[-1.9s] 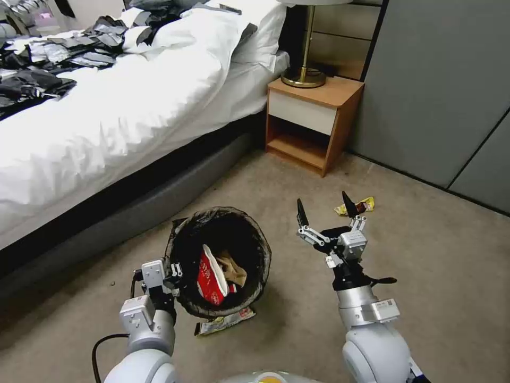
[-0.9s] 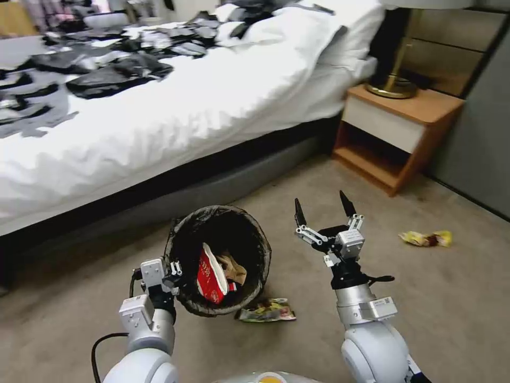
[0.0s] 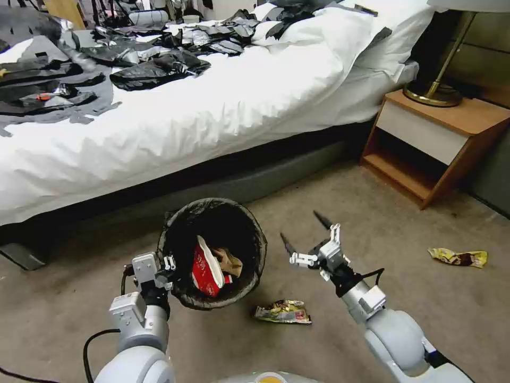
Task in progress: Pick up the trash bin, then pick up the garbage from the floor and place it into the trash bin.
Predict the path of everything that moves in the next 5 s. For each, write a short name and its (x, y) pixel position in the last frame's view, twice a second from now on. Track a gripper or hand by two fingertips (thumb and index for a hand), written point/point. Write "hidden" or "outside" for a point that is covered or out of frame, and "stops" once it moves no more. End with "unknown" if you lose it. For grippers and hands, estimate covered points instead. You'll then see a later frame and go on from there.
black-lined trash bin: (213, 254) (212, 252) (214, 255) (216, 257) (215, 258) (215, 258) (216, 258) (218, 259) (221, 262) (223, 263) (226, 264)
silver and gold foil wrapper: (282, 312) (282, 312) (282, 312) (282, 312) (283, 314) (285, 314) (289, 305) (282, 266) (265, 209) (243, 210) (223, 243)
human hand on the left: outside outside outside outside (112, 37)/(123, 34) (153, 31)/(164, 28) (181, 23)/(193, 22) outside outside outside outside
robot's left gripper: (166, 243)/(166, 243) (165, 242)/(165, 241) (167, 245)/(167, 245) (168, 247)/(168, 247) (168, 247)/(168, 247) (168, 247)/(168, 246) (170, 246)/(170, 246) (171, 248)/(171, 248) (175, 251)/(175, 251) (176, 250)/(176, 250) (183, 253)/(183, 253)
robot's right gripper: (314, 212)/(282, 234) (300, 263)/(286, 297) (300, 285)/(293, 319) (288, 283)/(280, 314) (289, 297)/(280, 327) (288, 309)/(283, 324) (289, 307)/(289, 307) (285, 253)/(285, 253) (274, 175)/(274, 175) (234, 241)/(233, 241) (225, 251)/(224, 251)

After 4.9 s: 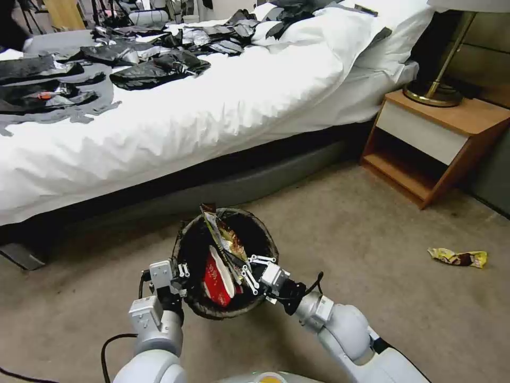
silver and gold foil wrapper: (224, 242) (219, 249) (222, 258) (225, 267) (226, 270) (225, 267) stops
yellow snack wrapper: (458, 258) (458, 258) (458, 258) (458, 258) (458, 258) (458, 258) (452, 254) (431, 242) (383, 219) (335, 202) (313, 197)
robot's right gripper: (225, 251)/(225, 252) (226, 247)/(220, 256) (239, 237)/(218, 266) (266, 198)/(231, 231) (370, 183)/(319, 192) (383, 211)/(336, 216) (381, 205)/(336, 209) (384, 201)/(338, 205) (387, 199)/(341, 202) (385, 198)/(338, 202) (381, 198)/(335, 202)

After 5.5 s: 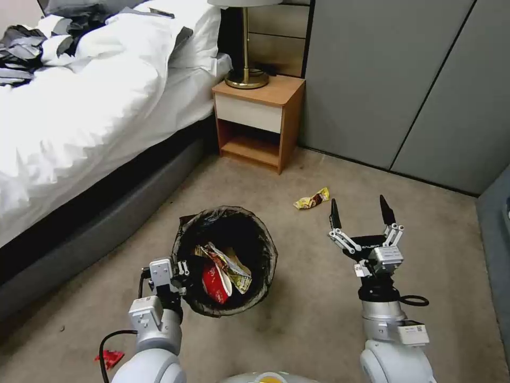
yellow snack wrapper: (312, 199) (316, 219) (327, 265) stops
robot's right gripper: (380, 198)/(334, 202) (381, 198)/(335, 202) (381, 197)/(334, 202) (380, 195)/(333, 201) (376, 199)/(333, 201) (358, 217)/(322, 213) (343, 268)/(313, 264) (346, 271)/(317, 266) (343, 265)/(316, 260) (342, 262)/(315, 258) (342, 268)/(316, 263)

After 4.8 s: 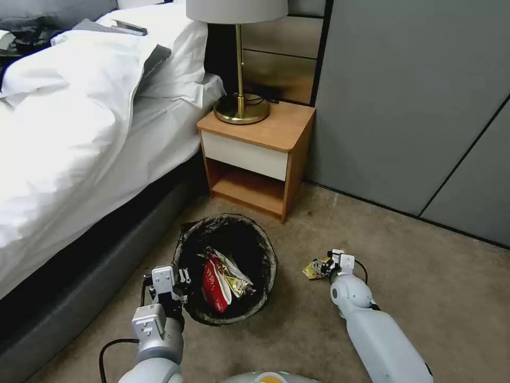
yellow snack wrapper: (326, 265) (326, 264) (328, 262) (328, 256) (321, 223) (282, 192) (241, 242) (231, 258) (222, 265) (218, 267) (218, 267)
robot's right gripper: (342, 264)/(316, 259) (339, 268)/(319, 264) (329, 264)/(322, 262) (328, 260)/(328, 260) (324, 216)/(324, 216) (273, 183)/(273, 183) (237, 239)/(237, 239) (232, 251)/(232, 252) (235, 252)/(219, 268) (247, 244)/(217, 274) (294, 188)/(250, 213)

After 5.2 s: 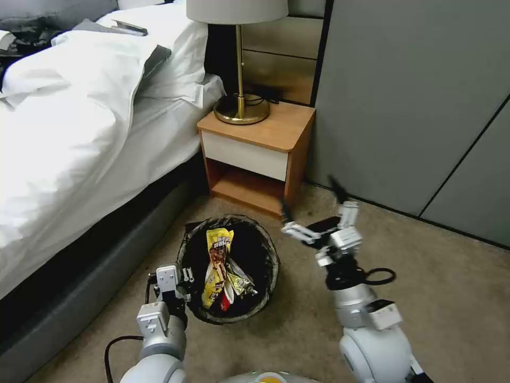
black-lined trash bin: (229, 269) (228, 268) (227, 267) (227, 267) (227, 269) (229, 273) (229, 277) (229, 279) (227, 276) (226, 272) (224, 269)
silver and gold foil wrapper: (233, 274) (232, 273) (232, 273) (232, 273) (232, 274) (233, 279) (235, 287) (237, 290) (236, 286) (235, 282) (234, 278)
human hand on the left: outside outside outside outside outside outside (101, 31)/(110, 30) (175, 30)/(184, 30) (255, 34)/(263, 35) (335, 37)/(342, 39) (416, 40)/(422, 43)
human hand on the right: outside outside outside outside outside outside outside (53, 34)/(49, 41) (135, 30)/(132, 37) (218, 26)/(214, 32) (301, 22)/(296, 28)
robot's right gripper: (341, 179)/(293, 192) (369, 201)/(323, 206) (372, 198)/(326, 201) (368, 199)/(322, 204) (365, 199)/(319, 205) (362, 202)/(318, 207) (360, 202)/(316, 207) (359, 201)/(315, 207) stops

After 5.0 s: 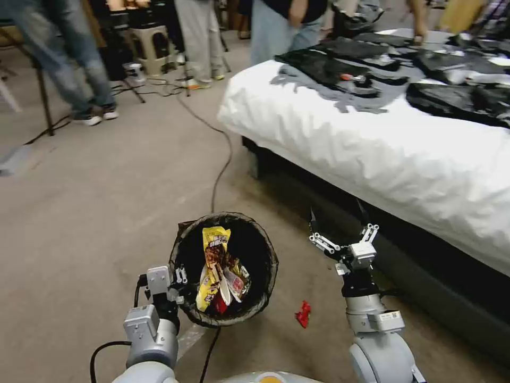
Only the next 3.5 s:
human hand on the left: (416, 40)/(422, 43) (393, 32)/(397, 35) (370, 24)/(373, 28) (356, 19)/(359, 23) outside outside outside (346, 18)/(351, 22)
human hand on the right: (301, 22)/(296, 28) (296, 22)/(292, 29) (291, 23)/(288, 30) (285, 21)/(282, 27) (279, 14)/(277, 19) (287, 12)/(284, 17) outside outside
robot's right gripper: (355, 201)/(311, 209) (355, 201)/(311, 208) (357, 199)/(312, 206) (356, 198)/(312, 206) (357, 196)/(312, 204) (353, 216)/(312, 217) (340, 268)/(305, 272) (334, 299)/(302, 303)

